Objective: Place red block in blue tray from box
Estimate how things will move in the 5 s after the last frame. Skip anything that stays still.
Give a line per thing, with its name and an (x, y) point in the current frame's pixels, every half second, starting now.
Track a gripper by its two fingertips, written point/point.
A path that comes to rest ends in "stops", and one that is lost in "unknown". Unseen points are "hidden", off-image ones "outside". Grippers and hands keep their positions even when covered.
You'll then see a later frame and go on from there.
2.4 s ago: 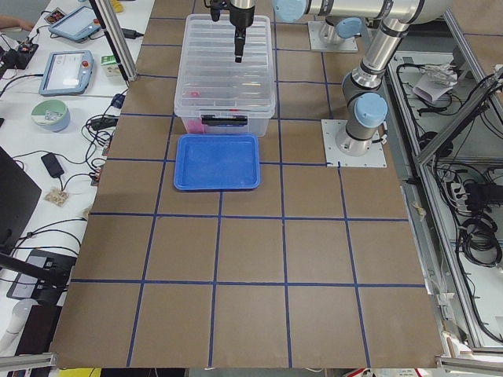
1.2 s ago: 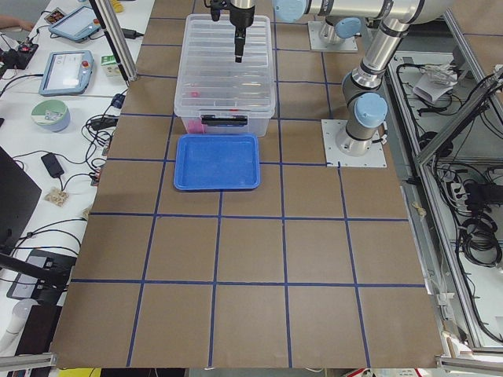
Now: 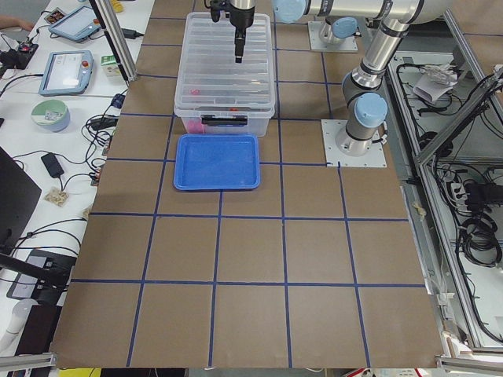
clear ribbed plastic lid: (227, 60) (228, 48) (228, 35) (229, 28) stops
robot's left gripper: (238, 63)/(239, 47) (238, 63)/(239, 47) (238, 64)/(240, 48) (235, 71)/(236, 55) (233, 83)/(235, 67) (237, 101)/(240, 86) (240, 112)/(241, 96) (240, 116)/(240, 101) (237, 118)/(238, 103) (233, 122)/(235, 107) (234, 123)/(236, 109)
robot's right gripper: (228, 20)/(228, 10) (228, 13)/(228, 3) (228, 3)/outside outside outside outside outside outside stops

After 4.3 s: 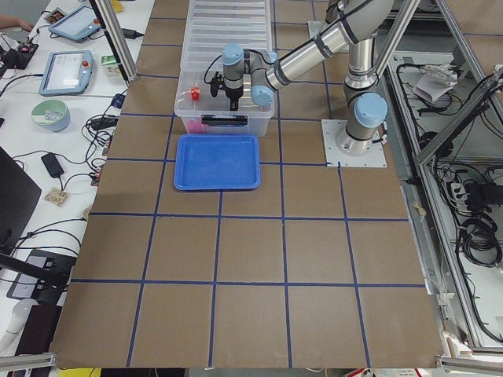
red block: hidden hidden hidden hidden hidden (229, 104) (225, 104) (225, 136) (225, 161) stops
clear ribbed plastic lid: (229, 26) (229, 26) (229, 26) (229, 26) (229, 26) (229, 26) (229, 26) (229, 26) (229, 29) (228, 41) (228, 51)
robot's left gripper: (234, 120)/(236, 105) (234, 123)/(235, 108) (234, 122)/(236, 111) (234, 121)/(235, 112) (233, 119)/(234, 113) (227, 105)/(228, 99) (222, 112)/(223, 105) (221, 153)/(222, 146) (223, 167)/(224, 160) (215, 165)/(217, 147) (211, 128)/(212, 109)
robot's right gripper: outside outside outside outside outside outside outside outside outside (235, 3)/outside (234, 12)/(233, 3)

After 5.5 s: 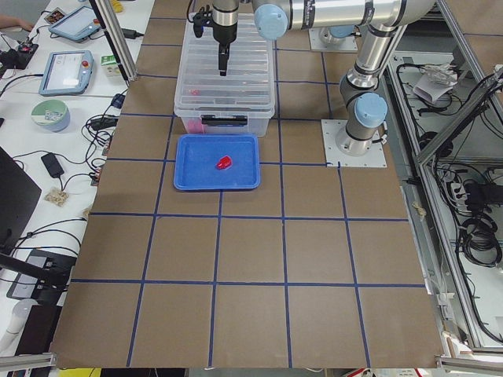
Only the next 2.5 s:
robot's left gripper: (224, 75)/(226, 58) (231, 63)/(232, 47) stops
robot's right gripper: (234, 18)/(233, 9) (231, 8)/outside outside outside stops

